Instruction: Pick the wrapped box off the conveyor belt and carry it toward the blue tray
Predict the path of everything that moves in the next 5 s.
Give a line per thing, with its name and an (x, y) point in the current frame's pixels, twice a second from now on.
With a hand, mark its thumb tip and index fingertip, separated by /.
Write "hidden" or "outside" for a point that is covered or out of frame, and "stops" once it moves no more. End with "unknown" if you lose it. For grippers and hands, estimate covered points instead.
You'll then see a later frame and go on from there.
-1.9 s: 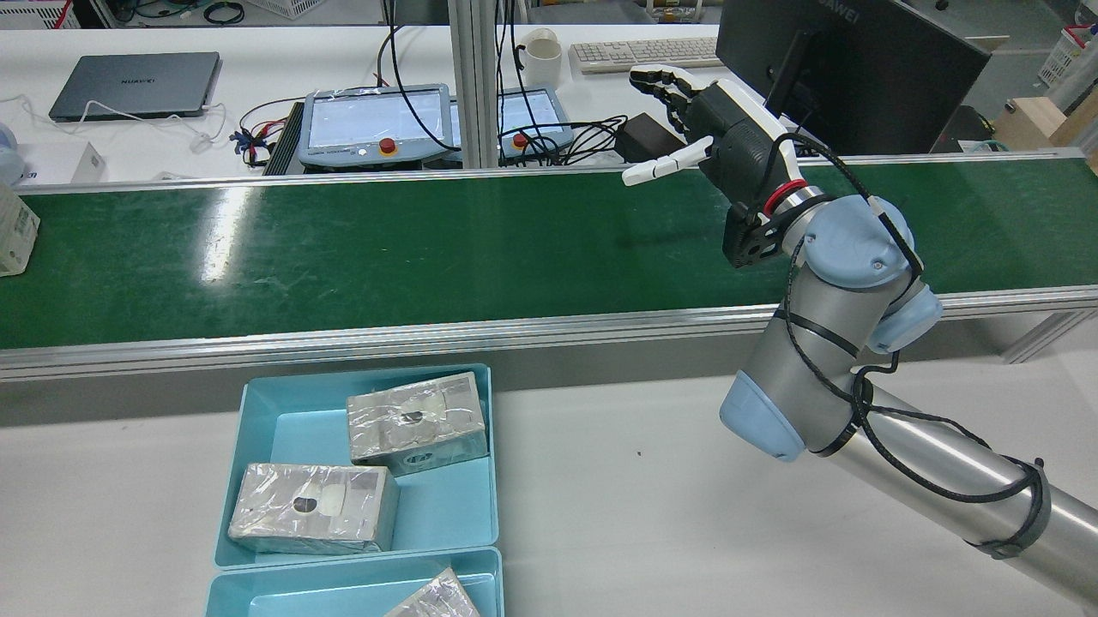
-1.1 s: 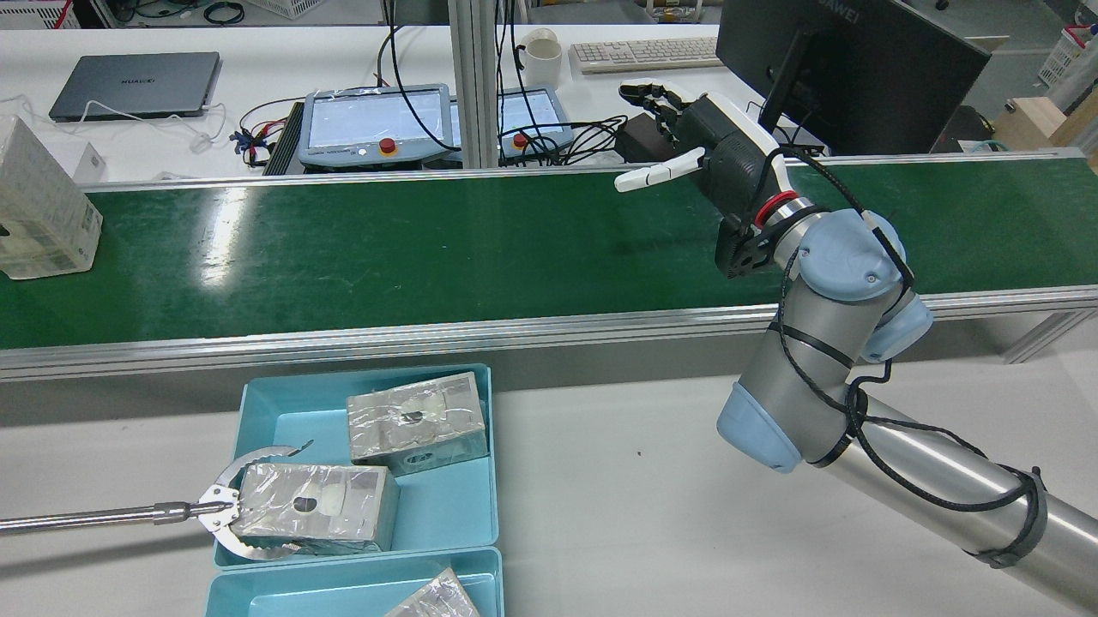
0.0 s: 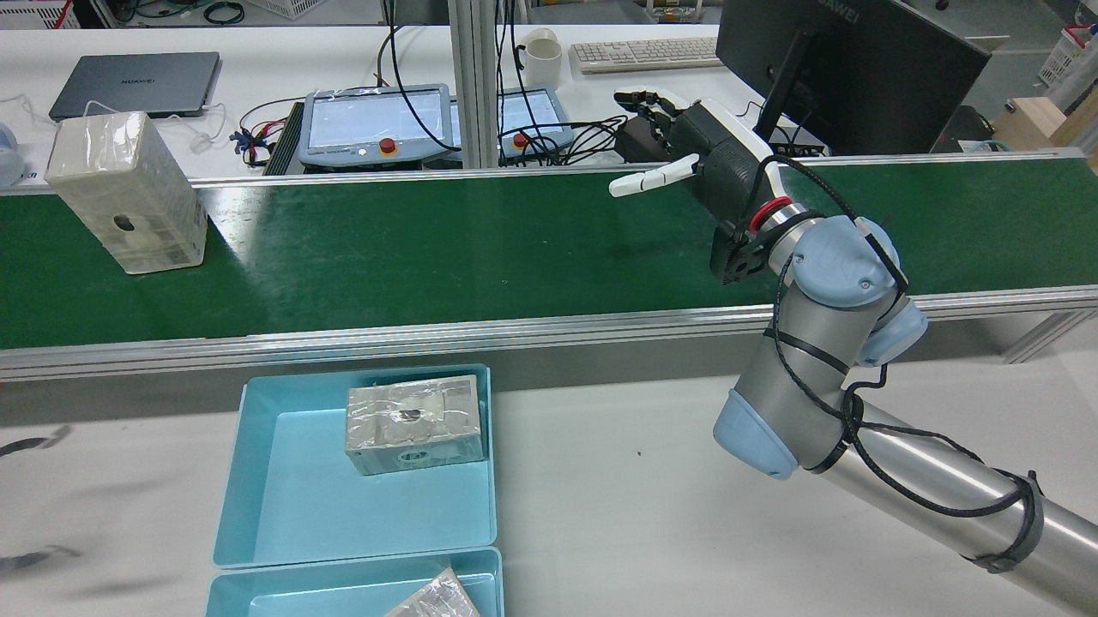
white plastic-wrapped box: (127, 192) (153, 190) (187, 189) (243, 186) (290, 184) (330, 182) (365, 182) (410, 181) (456, 179) (496, 177) (547, 177)

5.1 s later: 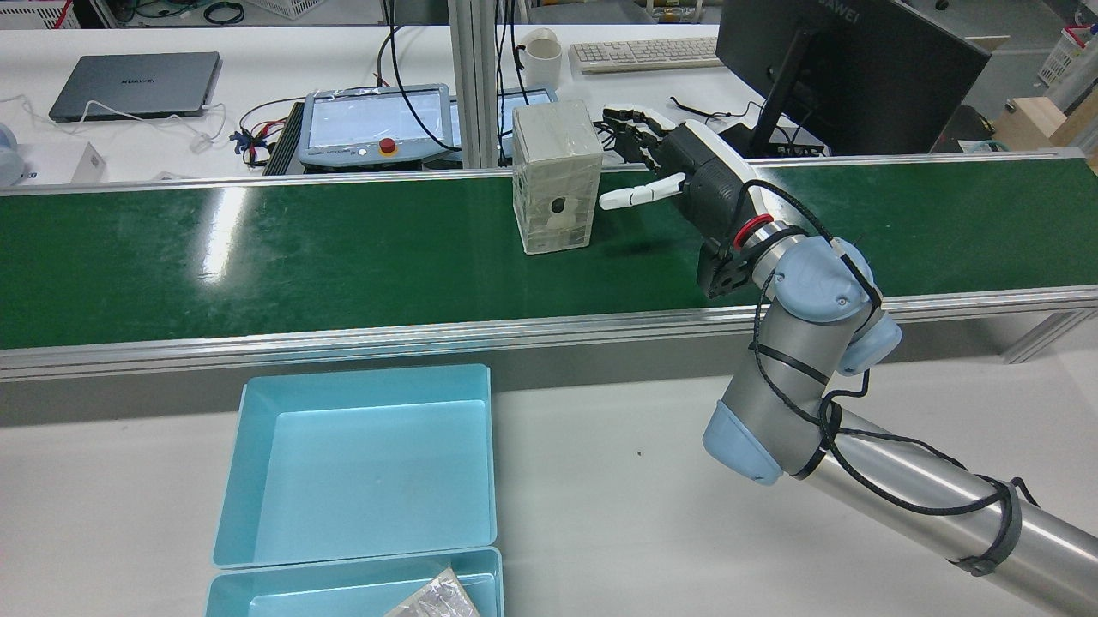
white plastic-wrapped box: (558, 177) (577, 174) (622, 172) (619, 169) (586, 192) (503, 251) (450, 287) (424, 317) (403, 354) (381, 391) (404, 411)
five-fingered robot hand: (600, 202)/(604, 113) (600, 202)/(602, 114) (597, 200)/(605, 117) (599, 197)/(607, 119) (569, 223)/(573, 135) (491, 298)/(492, 178) (439, 344)/(437, 207) (405, 374)/(399, 222) (371, 406)/(360, 236) (336, 438)/(321, 250) (324, 442)/(306, 251)

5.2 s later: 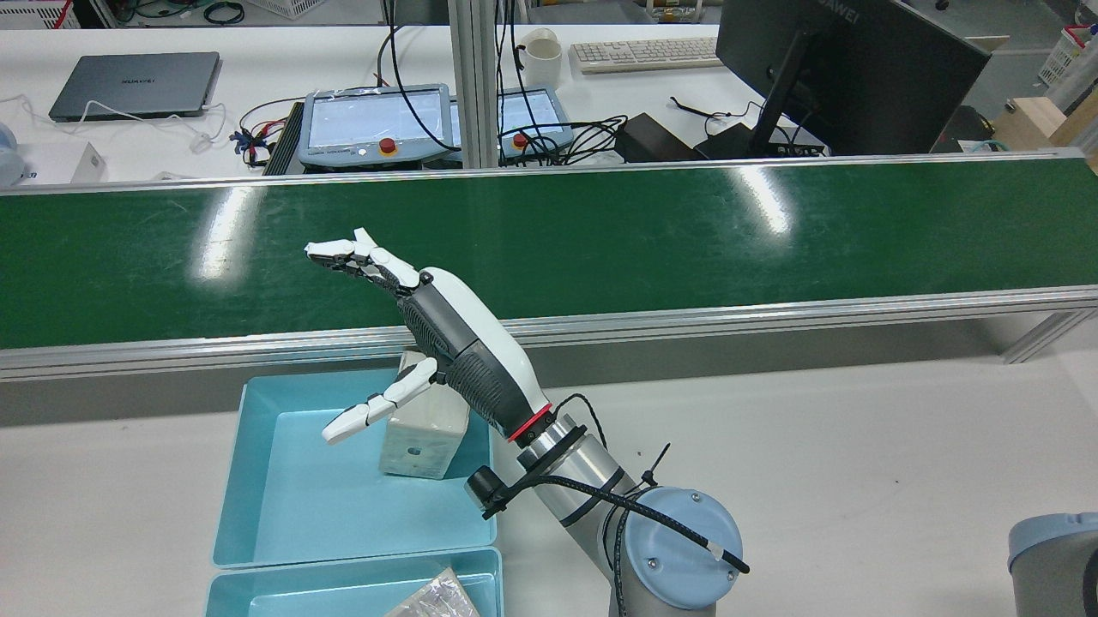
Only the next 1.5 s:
five-fingered robot hand: (324, 435)/(307, 249) (487, 281)/(484, 122) (575, 247)/(580, 102) (641, 189)/(649, 63)

